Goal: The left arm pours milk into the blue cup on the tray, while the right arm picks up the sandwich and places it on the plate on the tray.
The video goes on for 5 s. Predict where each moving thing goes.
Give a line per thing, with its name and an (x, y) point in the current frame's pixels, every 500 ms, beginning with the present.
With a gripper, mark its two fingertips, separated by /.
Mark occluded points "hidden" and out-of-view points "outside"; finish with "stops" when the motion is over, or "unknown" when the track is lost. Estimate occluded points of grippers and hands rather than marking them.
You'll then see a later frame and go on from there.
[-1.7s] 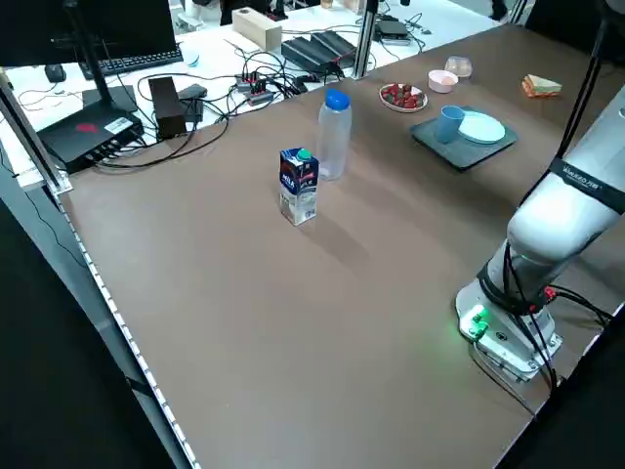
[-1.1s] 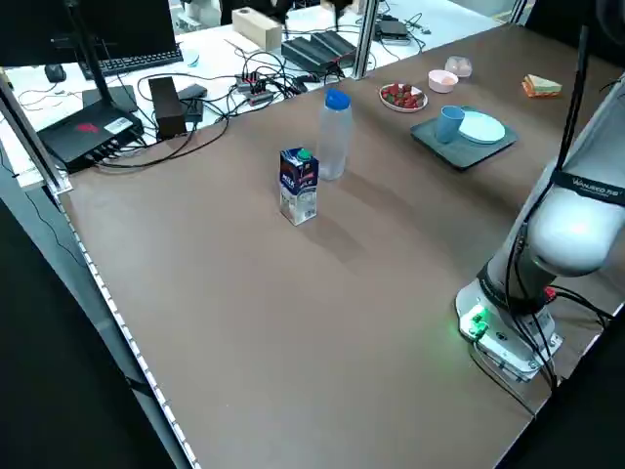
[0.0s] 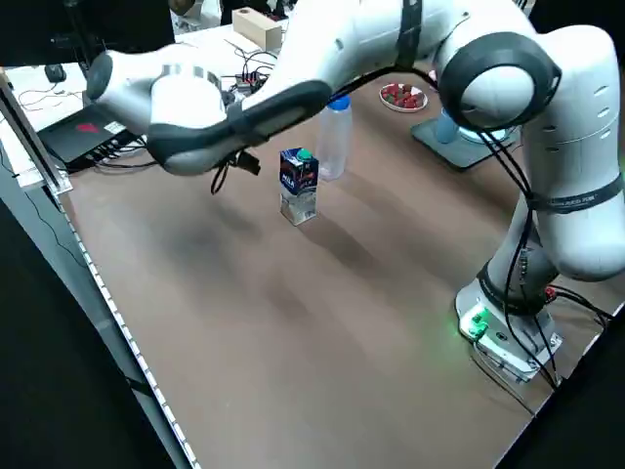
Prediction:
triangular sandwich: hidden hidden hidden hidden hidden hidden hidden (527, 63) (511, 70) hidden hidden
left gripper: (250, 102)/(287, 123) (267, 137)/(302, 161) (273, 150)/(306, 173) (276, 156)/(308, 180) (281, 156)/(312, 181) (284, 158)/(314, 182) (285, 163)/(314, 186) (281, 171)/(310, 195) (282, 173)/(312, 196) (284, 172)/(313, 194) (286, 170)/(315, 192)
right gripper: outside outside outside (543, 64)/(548, 76) (538, 75)/(543, 88) (537, 80)/(541, 91) (533, 74)/(537, 83) (523, 55)/(527, 64) (506, 59)/(510, 68) (492, 76)/(496, 86) (481, 99)/(485, 110)

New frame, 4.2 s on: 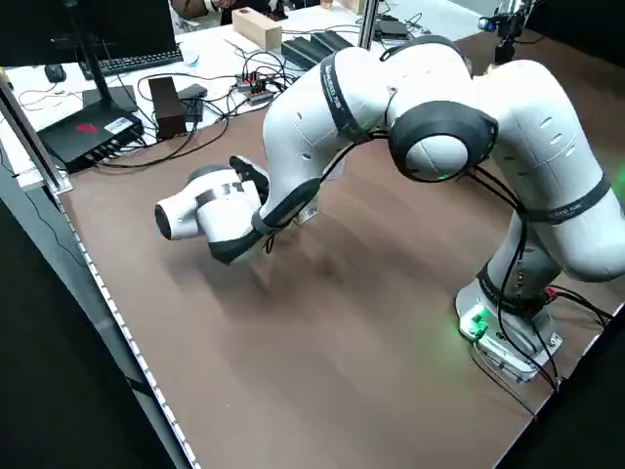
blue and white milk carton: (300, 186) (300, 186) (300, 186) (301, 184) (300, 181) (298, 178) (295, 167) (298, 128) (324, 75) (348, 64) (371, 58)
triangular sandwich: (503, 73) hidden hidden hidden hidden hidden hidden hidden (481, 121) stops
left gripper: (283, 173)/(312, 195) (285, 171)/(314, 193) (287, 169)/(315, 191) (291, 170)/(314, 186) (290, 169)/(312, 182) (288, 166)/(309, 179) (286, 153)/(307, 166) (290, 111)/(312, 124) (317, 56)/(341, 70) (341, 45)/(366, 60) (364, 40)/(390, 56)
right gripper: (499, 63)/(503, 72) (488, 85)/(492, 96) (477, 108)/(481, 119) (475, 87)/(483, 102) outside outside outside outside outside outside outside

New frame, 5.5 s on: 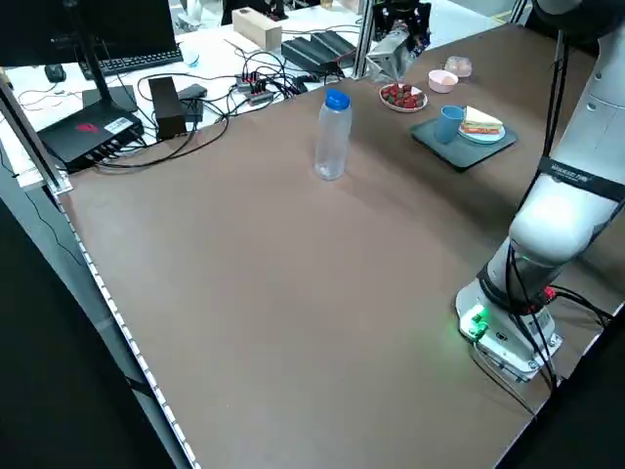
blue and white milk carton: (396, 53) (414, 55) (418, 63) (419, 73) (421, 83) (423, 86) (425, 89) (428, 82) (432, 72) (434, 61) (416, 52)
left gripper: (390, 35)/(416, 53) (408, 37)/(433, 58) (414, 46)/(436, 68) (418, 56)/(436, 81) (422, 67)/(436, 93) (426, 70)/(437, 98) (430, 72)/(439, 101) (431, 65)/(443, 92) (432, 54)/(449, 79) (431, 43)/(453, 66) (412, 33)/(435, 52)

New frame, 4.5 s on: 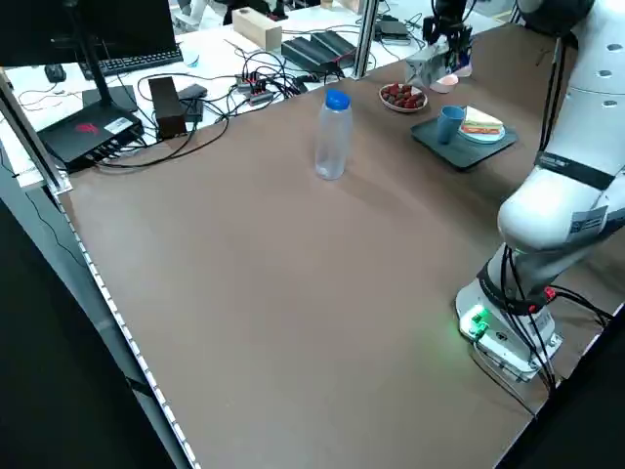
blue and white milk carton: (436, 62) (417, 53) (399, 44) (380, 38) (358, 82) (336, 126) (316, 166) (312, 179) (308, 192) stops
left gripper: (433, 44)/(454, 67) (413, 33)/(436, 53) (394, 23)/(418, 39) (374, 16)/(400, 29) (351, 63)/(375, 76) (327, 110)/(351, 124) (306, 153)/(329, 167) (301, 167)/(325, 181) (295, 181)/(320, 196) (291, 149)/(318, 162) (287, 101)/(317, 111)

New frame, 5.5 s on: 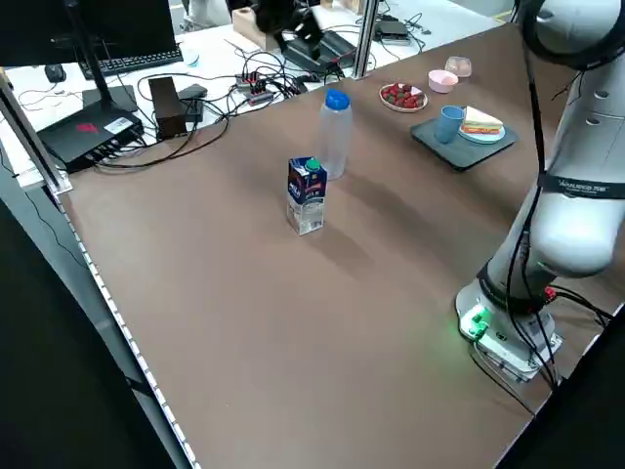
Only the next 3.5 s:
left gripper: (283, 49)/(316, 57) (313, 40)/(347, 43) (342, 32)/(377, 29) (361, 26)/(395, 20) (357, 23)/(388, 20) (357, 19)/(387, 15) (356, 14)/(387, 10) (355, 11)/(387, 7)

